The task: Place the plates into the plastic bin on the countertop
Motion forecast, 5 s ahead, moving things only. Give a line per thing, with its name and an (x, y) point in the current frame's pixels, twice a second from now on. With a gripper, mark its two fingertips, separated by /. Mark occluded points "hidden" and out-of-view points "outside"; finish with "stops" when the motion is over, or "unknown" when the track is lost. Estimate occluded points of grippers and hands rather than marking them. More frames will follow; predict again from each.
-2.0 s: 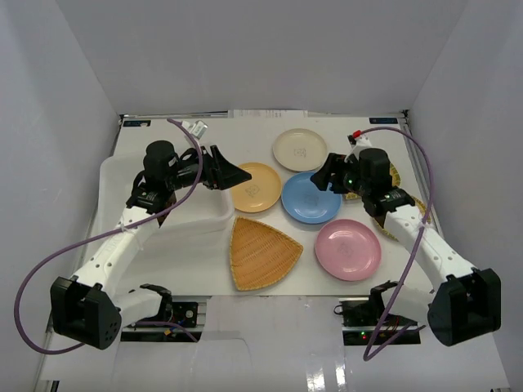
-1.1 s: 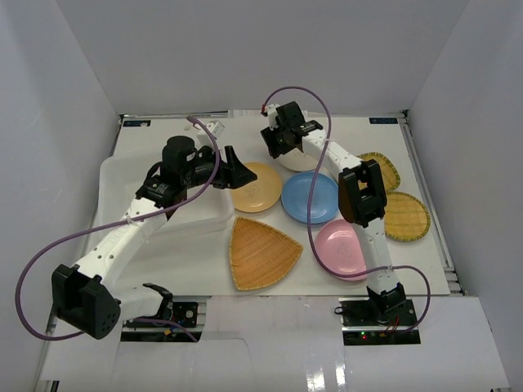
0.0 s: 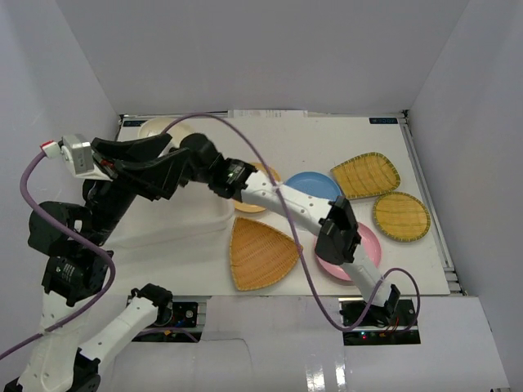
cream round plate: (166, 138) (176, 173) (180, 188) (180, 188) (180, 188) (180, 188) (180, 188) (180, 188) (180, 188) (180, 188) hidden
orange round plate: (254, 187) (254, 187) (254, 187) (254, 187) (254, 187) (256, 183) (248, 160) (228, 82) (168, 144) (177, 186) (178, 189)
blue round plate: (311, 197) (311, 197) (311, 197) (311, 197) (311, 197) (311, 197) (311, 197) (311, 197) (311, 197) (311, 194) (266, 188)
robot's left gripper: (171, 132)/(190, 145) (168, 138)/(187, 150) (176, 136)/(199, 145) (202, 103)/(223, 106) (265, 162)/(284, 161) (264, 171)/(280, 170) (275, 158)/(277, 158) (251, 71)/(253, 71) (179, 134)/(180, 134) (191, 175)/(192, 175) (182, 168)/(208, 163)
robot's right gripper: (163, 168)/(163, 168) (170, 207)/(170, 206) (160, 198)/(172, 176) (239, 138)/(247, 131) (314, 185)/(322, 185) (308, 200)/(320, 199) (294, 216)/(312, 210) (285, 212)/(298, 206) (283, 207)/(292, 201) (285, 205)/(285, 205) (273, 187)/(273, 187)

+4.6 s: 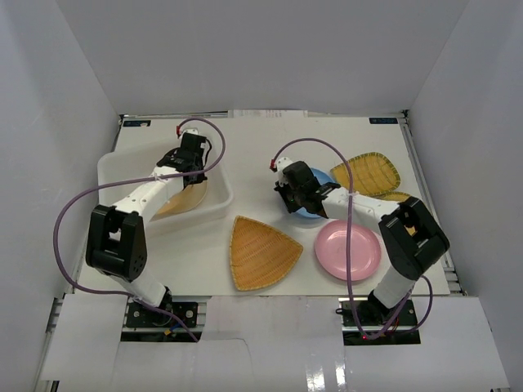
blue round plate: (310, 193) (253, 186) (196, 179) (181, 181) stops
pink round plate: (348, 249) (348, 249) (348, 249) (348, 249) (348, 249) (348, 249) (348, 249) (330, 232) (245, 126) (180, 163) (178, 178)
robot's left gripper: (192, 178)/(194, 177) (180, 142)/(206, 134) (135, 113)/(161, 108) (170, 126)/(192, 129) (232, 154)/(242, 154) (304, 218)/(322, 222) (319, 230)/(329, 234) (321, 233)/(321, 233) (207, 135)/(207, 135) (155, 182)/(155, 182) (144, 196)/(163, 178)
robot's right gripper: (285, 202)/(285, 202) (257, 179)/(257, 179) (173, 183)/(173, 183) (159, 203)/(169, 181) (293, 174)/(293, 174) (355, 169)/(369, 171) (346, 171)/(359, 172) (346, 164)/(367, 165) (345, 161)/(369, 156) (310, 211)/(328, 209) (291, 251)/(309, 248)

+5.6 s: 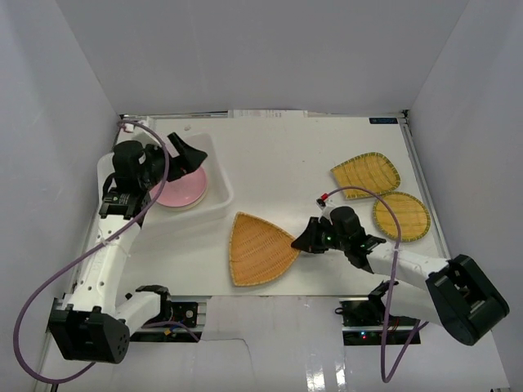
triangular orange wicker plate: (260, 249) (267, 181) (194, 176) (171, 183) stops
oblong yellow bamboo plate: (366, 176) (366, 176) (366, 176) (366, 176) (366, 176) (366, 176) (365, 175) (356, 159) (274, 133) (190, 153) (180, 169)
robot's left gripper: (184, 161)/(204, 153) (200, 131)/(215, 136) (192, 116)/(206, 130) (203, 123)/(216, 125) (221, 126)/(237, 122) (299, 212)/(320, 217) (293, 245)/(311, 253) (289, 224)/(307, 236) (253, 168)/(277, 184) (250, 166)/(276, 182) (254, 169)/(280, 183)
robot's right gripper: (293, 243)/(294, 243) (304, 177)/(305, 177) (212, 160)/(213, 159) (195, 165)/(206, 166) (233, 137)/(245, 136) (394, 159)/(409, 174) (393, 176)/(406, 188) (388, 167)/(389, 168) (312, 112)/(313, 112) (203, 141)/(204, 141) (189, 147)/(204, 149)

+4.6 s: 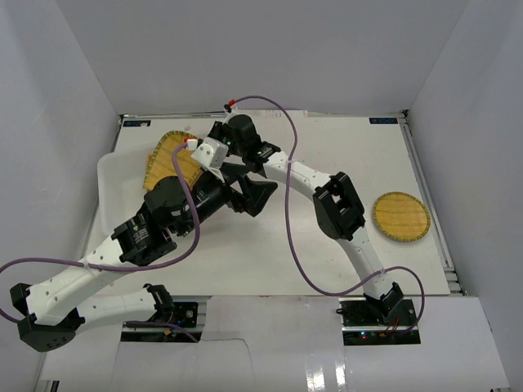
oblong yellow bamboo plate: (174, 163) (183, 171) (182, 172) (181, 172) (181, 172) (181, 172) (181, 172) (181, 172) (185, 173) stops
round yellow bamboo plate: (401, 216) (401, 216) (401, 216) (401, 216) (401, 216) (390, 219) (319, 194) (207, 135) (186, 160) (176, 179) (173, 180)
robot's left gripper: (251, 167)/(276, 182) (256, 168)/(282, 181) (270, 163)/(295, 172) (328, 213)/(351, 216) (367, 222)/(386, 219) (377, 218)/(377, 218) (326, 179)/(326, 179) (184, 144)/(185, 144) (159, 174)/(159, 174) (156, 192)/(170, 173) (158, 172)/(174, 158)
robot's right gripper: (198, 147)/(199, 147) (184, 137)/(203, 139) (273, 109)/(283, 111) (405, 116)/(425, 126) (363, 141)/(380, 140) (351, 153)/(366, 151) (356, 142)/(372, 140) (337, 150)/(351, 147) (292, 181)/(306, 176) (277, 190)/(294, 184) (281, 179)/(300, 172)

